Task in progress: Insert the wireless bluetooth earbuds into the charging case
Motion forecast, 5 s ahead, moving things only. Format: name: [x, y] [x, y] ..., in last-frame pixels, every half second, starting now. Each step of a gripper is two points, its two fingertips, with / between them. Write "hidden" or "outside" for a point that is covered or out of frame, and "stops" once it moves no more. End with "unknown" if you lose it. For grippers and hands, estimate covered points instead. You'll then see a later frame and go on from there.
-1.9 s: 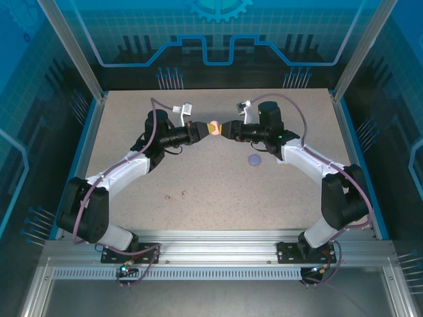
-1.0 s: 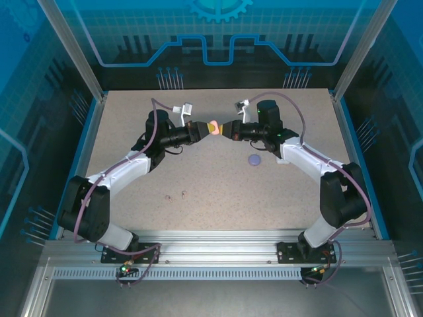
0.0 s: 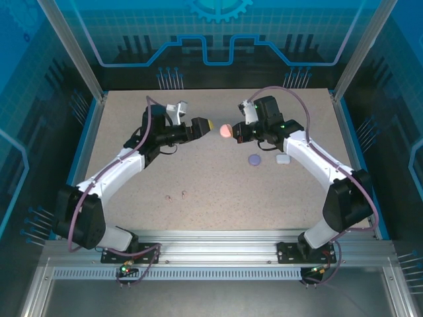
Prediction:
pink charging case: [226, 131] [226, 131] [226, 132] [225, 135] [223, 136] [223, 137] [223, 137] [216, 134] [197, 120] [167, 104] [149, 93]
robot's left gripper: [199, 131]/[212, 126] [187, 130]/[205, 131] [207, 129]/[217, 134] [220, 136]/[223, 139] [221, 140]/[223, 142] [222, 140]/[224, 141] [222, 141]/[223, 142] [219, 141]/[220, 141] [195, 122]/[197, 123] [163, 104]/[166, 104] [148, 96]/[151, 95]
robot's right gripper: [233, 132]/[233, 132] [235, 130]/[235, 130] [234, 130]/[234, 130] [230, 132]/[230, 131] [229, 132]/[229, 132] [228, 133]/[229, 133] [229, 134]/[229, 134] [231, 127]/[238, 120] [223, 145]/[234, 141] [190, 181]/[200, 177] [163, 194]/[170, 188]

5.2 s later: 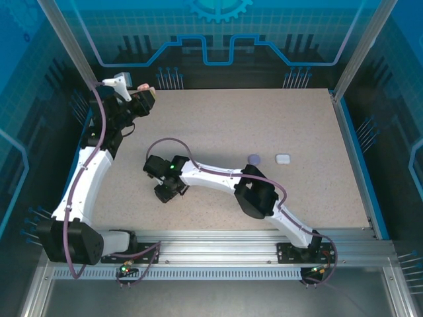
robot's right gripper: [164, 197]/[172, 191] [165, 198]/[172, 193] [166, 199]/[172, 194] [168, 198]/[173, 194] [167, 199]/[173, 195] [168, 200]/[174, 196] [171, 200]/[176, 196] [172, 200]/[178, 197] [173, 197]/[176, 196] [180, 195]/[183, 194] [180, 191]/[182, 189]

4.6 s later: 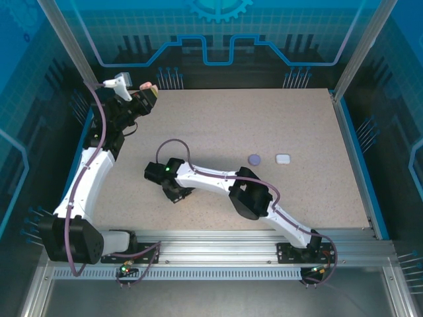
pink charging case: [149, 89] [149, 89] [150, 89] [150, 89] [150, 88] [151, 88] [152, 88] [153, 88] [156, 89] [163, 92] [179, 105]
robot's left gripper: [150, 93]/[154, 91] [151, 93]/[154, 92] [151, 93]/[154, 92] [152, 93]/[155, 92] [152, 93]/[155, 92] [153, 92]/[156, 91] [154, 92]/[157, 91] [155, 92]/[158, 91] [158, 93]/[161, 92] [165, 95]/[168, 94] [178, 111]/[181, 111]
robot's right gripper: [182, 195]/[184, 193] [180, 188]/[182, 186] [214, 184]/[216, 183] [222, 187]/[226, 184] [217, 183]/[229, 180] [219, 184]/[229, 183] [220, 183]/[228, 183] [219, 184]/[226, 183] [220, 184]/[224, 184] [223, 183]/[226, 183] [228, 165]/[231, 165]

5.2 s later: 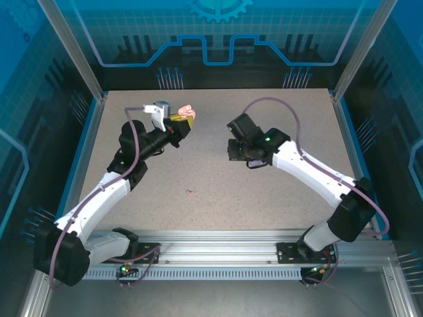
pink charging case: [187, 112] [204, 121] [217, 128] [218, 126] [219, 125] [219, 124] [219, 125] [220, 127] [221, 125] [218, 124] [193, 111]
robot's left gripper: [187, 116]/[191, 118] [206, 130]/[210, 133] [218, 130]/[221, 133] [220, 127]/[224, 130] [221, 126]/[224, 130] [220, 127]/[224, 130] [220, 128]/[224, 131] [220, 131]/[223, 135] [221, 129]/[224, 133] [219, 127]/[223, 130] [193, 110]/[198, 112]
robot's right gripper: [233, 151]/[237, 152] [242, 125]/[246, 126] [232, 111]/[235, 111] [222, 114]/[225, 114] [221, 120]/[224, 120] [222, 120]/[224, 120] [221, 119]/[223, 119] [221, 123]/[223, 123] [220, 125]/[222, 125] [218, 123]/[230, 120] [237, 132]/[250, 132]

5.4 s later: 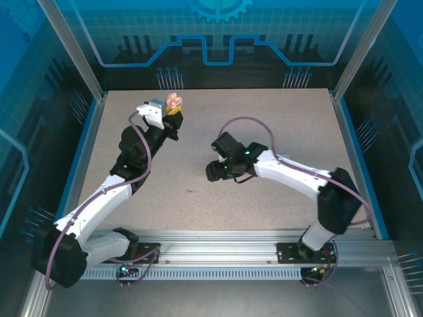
pink charging case: [174, 101] [169, 100] [164, 97] [162, 96] [161, 95] [161, 95] [163, 96] [170, 99] [176, 102] [210, 120] [221, 114]
pink earbud: [173, 104] [169, 102] [163, 100] [161, 99] [161, 98] [161, 98] [163, 98] [169, 101] [175, 104] [208, 122] [219, 116]
robot's left gripper: [174, 105]/[179, 106] [169, 103]/[174, 104] [164, 101]/[168, 101] [163, 100]/[167, 101] [162, 99]/[167, 100] [162, 99]/[167, 100] [163, 99]/[168, 100] [165, 100]/[170, 101] [178, 106]/[182, 108] [210, 123]/[213, 126] [221, 117]/[225, 121]
robot's right gripper: [211, 174]/[224, 172] [188, 189]/[198, 183] [187, 197]/[194, 189] [189, 196]/[195, 189] [189, 195]/[194, 188] [188, 193]/[192, 188] [188, 193]/[190, 190] [205, 178]/[207, 176] [218, 133]/[221, 132] [231, 99]/[234, 97] [231, 102]/[235, 101]

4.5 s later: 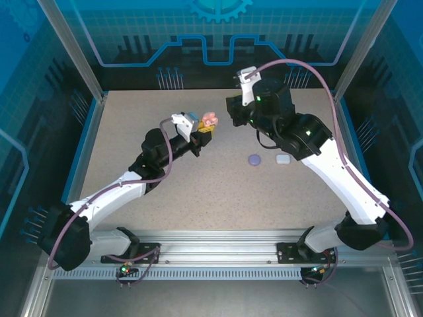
pink charging case: [210, 120] [221, 114] [221, 114] [221, 113] [221, 113] [221, 113] [221, 116] [223, 122] [225, 125] [228, 129] [226, 134]
pink earbud: [208, 122] [219, 116] [219, 116] [219, 116] [219, 116] [219, 116] [220, 119] [222, 123] [223, 125] hidden hidden
robot's left gripper: [210, 123]/[213, 126] [221, 117]/[224, 121] [222, 116]/[225, 120] [222, 117]/[226, 121] [222, 117]/[225, 120] [221, 117]/[225, 121] [221, 117]/[225, 120] [222, 125]/[226, 129] [225, 128]/[228, 132] [226, 129]/[229, 133] [224, 133]/[227, 136]
robot's right gripper: [230, 99]/[234, 97] [231, 102]/[235, 101] [226, 107]/[230, 106] [225, 107]/[229, 106] [224, 110]/[227, 109] [223, 108]/[233, 106] [235, 94]/[251, 94] [222, 99]/[237, 100] [222, 113]/[234, 113] [227, 118]/[240, 117] [255, 120]/[270, 123]

